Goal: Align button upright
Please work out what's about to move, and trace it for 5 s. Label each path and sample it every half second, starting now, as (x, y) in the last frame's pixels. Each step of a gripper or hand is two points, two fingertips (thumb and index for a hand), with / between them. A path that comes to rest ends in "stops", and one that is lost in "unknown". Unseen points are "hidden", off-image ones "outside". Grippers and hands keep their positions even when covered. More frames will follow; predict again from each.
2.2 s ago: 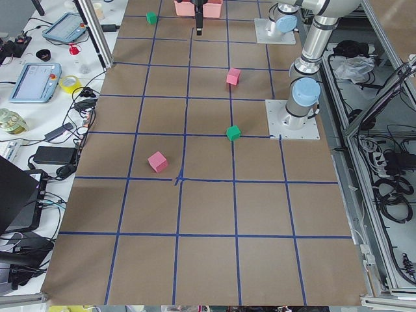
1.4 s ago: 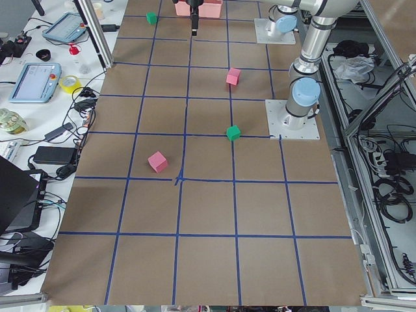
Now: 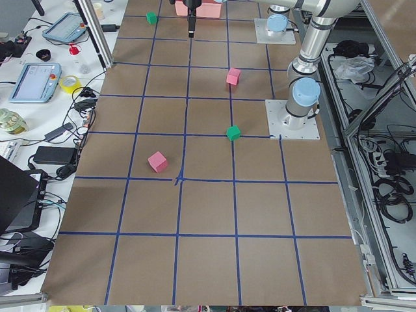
robot's right gripper: outside outside outside outside outside outside outside (196, 2)/outside (198, 4)/outside stops

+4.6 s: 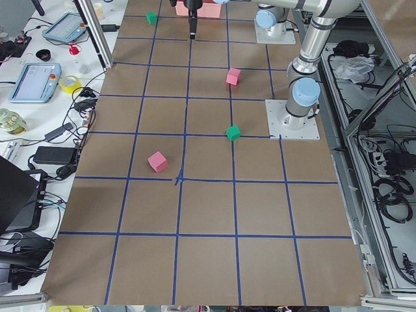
robot's right gripper: (198, 5)/outside (198, 6)/outside (199, 6)/outside (200, 8)/(201, 1) (201, 8)/(201, 1) (201, 7)/(202, 2) (203, 6)/(203, 3) (201, 2)/outside outside outside (182, 15)/(183, 11)

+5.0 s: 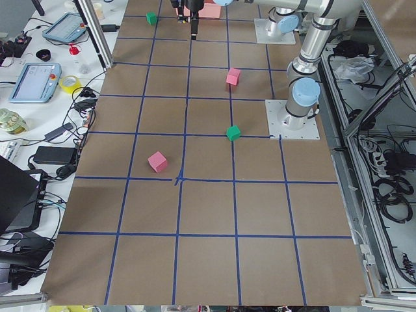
yellow-capped push button: (184, 19) (186, 35) (187, 50) (189, 66) stops
robot's left gripper: (194, 40)/(193, 28) (194, 40)/(193, 28) (194, 41)/(193, 28) (194, 41)/(193, 28) (193, 41)/(193, 29) (194, 42)/(193, 29) (193, 41)/(192, 28) (189, 45)/(188, 32) (186, 51)/(188, 40) (192, 63)/(193, 52) (192, 68)/(193, 57)
robot's right gripper: (182, 16)/(183, 13) (184, 47)/(185, 44) (185, 63)/(185, 59) (186, 66)/(187, 62) (188, 67)/(188, 63) (189, 64)/(189, 58) (186, 53)/(185, 44) (191, 9)/outside outside outside outside

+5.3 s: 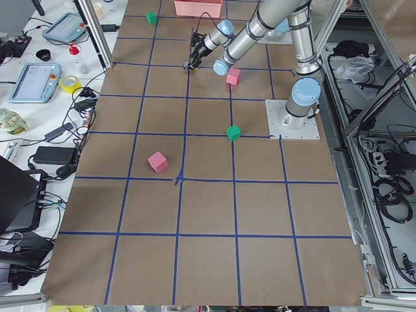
yellow-capped push button: (190, 66) (190, 66) (190, 66) (191, 66) (191, 66) (187, 62) (183, 57) (183, 54) (184, 51) hidden hidden
person's hand: outside outside (313, 12)/(307, 14) outside outside outside (341, 27)/(336, 29) (341, 37)/(337, 38) (343, 50)/(338, 51) outside outside
robot's left gripper: (189, 68)/(191, 58) (191, 71)/(192, 61) (191, 70)/(192, 64) (192, 71)/(194, 65) (193, 71)/(194, 63) (192, 69)/(193, 65) (186, 62)/(187, 58) (186, 54)/(185, 50) (190, 51)/(187, 47) (191, 50)/(186, 47) (194, 53)/(189, 51)

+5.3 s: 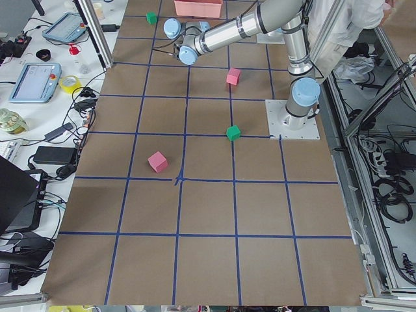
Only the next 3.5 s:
robot's left gripper: (196, 53)/(191, 52) (195, 58)/(190, 56) (194, 60)/(189, 59) (194, 60)/(186, 58) (191, 54)/(177, 48) (190, 41)/(176, 32) (199, 37)/(193, 25) (196, 40)/(196, 28)

